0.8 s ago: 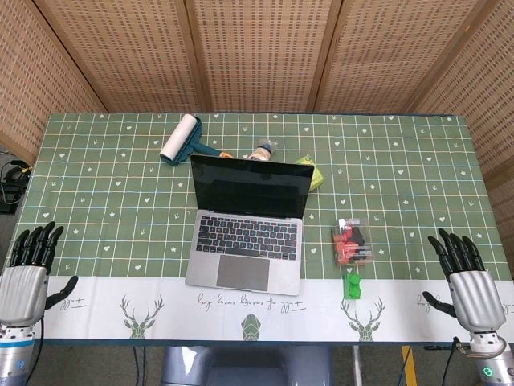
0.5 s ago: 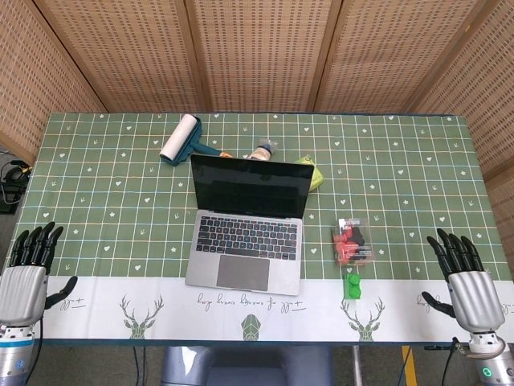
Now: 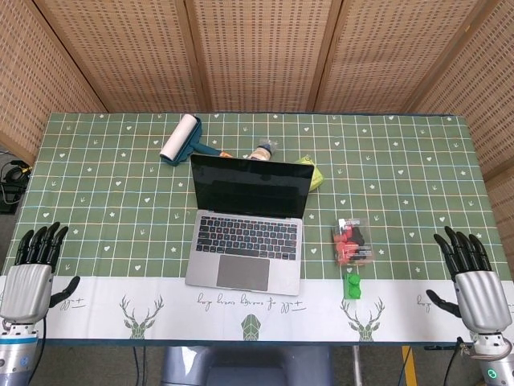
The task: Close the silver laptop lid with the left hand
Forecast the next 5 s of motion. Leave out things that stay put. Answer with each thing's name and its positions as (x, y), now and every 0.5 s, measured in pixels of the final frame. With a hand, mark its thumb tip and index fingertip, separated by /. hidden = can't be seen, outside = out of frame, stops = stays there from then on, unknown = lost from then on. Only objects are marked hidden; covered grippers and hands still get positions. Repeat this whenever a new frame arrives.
silver laptop: (248, 225) (248, 225) (248, 225) (248, 225) (248, 225) (248, 227) (248, 237) (247, 248) (246, 252) stops
left robot hand: (78, 277)/(67, 228) (96, 235)/(104, 196) (160, 187)/(182, 154) (207, 165)/(232, 133) (223, 170)/(245, 147) (234, 175)/(252, 160) (235, 192)/(251, 182) (224, 233)/(240, 226) (212, 265)/(227, 260) (206, 278)/(220, 274) (210, 265)/(230, 251)
right robot hand: (427, 291)/(434, 235) (436, 285)/(447, 228) (444, 280)/(459, 223) (448, 280)/(465, 223) (451, 279)/(470, 222) (453, 279)/(472, 221) (450, 280)/(467, 223) (446, 283)/(461, 226) (444, 285)/(459, 227) stops

